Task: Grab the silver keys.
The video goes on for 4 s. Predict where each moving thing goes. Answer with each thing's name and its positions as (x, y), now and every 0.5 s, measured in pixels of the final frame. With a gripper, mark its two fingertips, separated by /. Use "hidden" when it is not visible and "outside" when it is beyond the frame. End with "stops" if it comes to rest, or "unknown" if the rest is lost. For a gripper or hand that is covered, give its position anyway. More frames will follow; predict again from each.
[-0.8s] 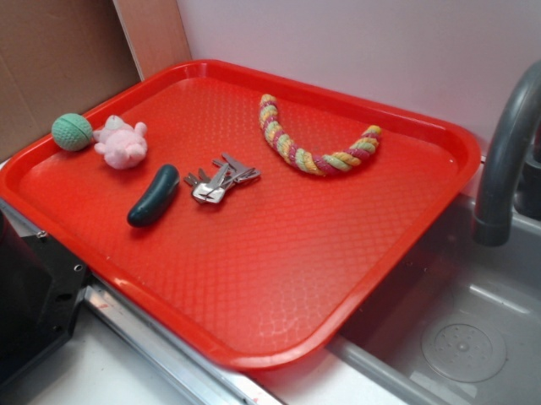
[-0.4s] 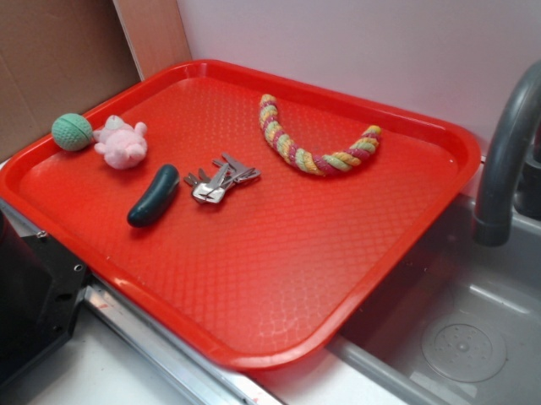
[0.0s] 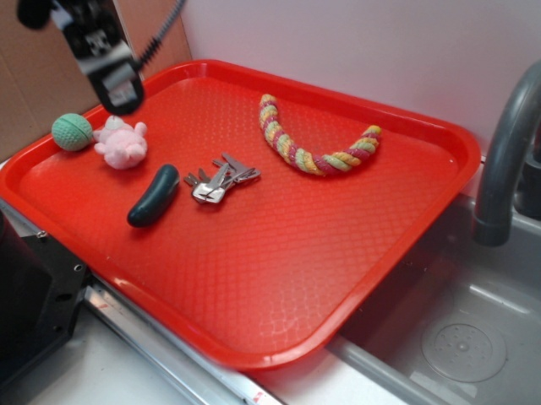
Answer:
robot's right gripper: (107, 59)/(132, 89) (138, 75)/(160, 111) (155, 89)/(176, 126) (198, 133)/(216, 174) (202, 157)/(218, 191) (207, 162)/(224, 193) (220, 166)/(237, 199) (242, 174)/(258, 209) (249, 184)/(261, 207)

